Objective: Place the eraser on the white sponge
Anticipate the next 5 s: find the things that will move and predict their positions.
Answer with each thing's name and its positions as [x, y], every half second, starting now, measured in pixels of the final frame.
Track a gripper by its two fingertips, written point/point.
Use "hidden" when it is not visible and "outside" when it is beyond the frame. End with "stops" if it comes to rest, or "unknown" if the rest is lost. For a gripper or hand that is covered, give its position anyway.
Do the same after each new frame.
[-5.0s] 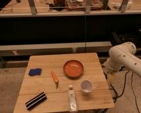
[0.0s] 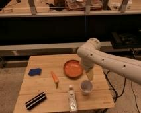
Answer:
robot's right gripper: [90, 79]/[81, 65] [85, 78]/[75, 65] [81, 78]/[70, 65] [78, 77]/[67, 65] [75, 79]/[64, 67] [73, 80]/[61, 68] [70, 81]/[59, 69] [67, 81]/[56, 70] [65, 83]/[53, 71] [62, 85]/[50, 74] [61, 87]/[50, 75]

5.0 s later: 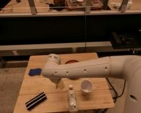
robot's right gripper: [61, 87]/[50, 75] [59, 88]/[48, 76] [57, 89]/[47, 77] [55, 90]/[45, 78] [53, 92]/[43, 79] [51, 93]/[40, 81] [49, 94]/[39, 82] [47, 95]/[36, 84] [46, 96]/[35, 85] [44, 94]/[37, 88] [45, 93]/[37, 86]

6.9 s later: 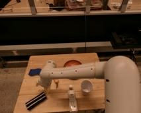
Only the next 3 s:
robot's right gripper: [47, 92]/[35, 84] [47, 96]/[35, 86] [47, 103]/[37, 90] [46, 104]/[36, 91] [42, 103]/[32, 91] [43, 104]/[33, 92] [42, 103]/[34, 93]

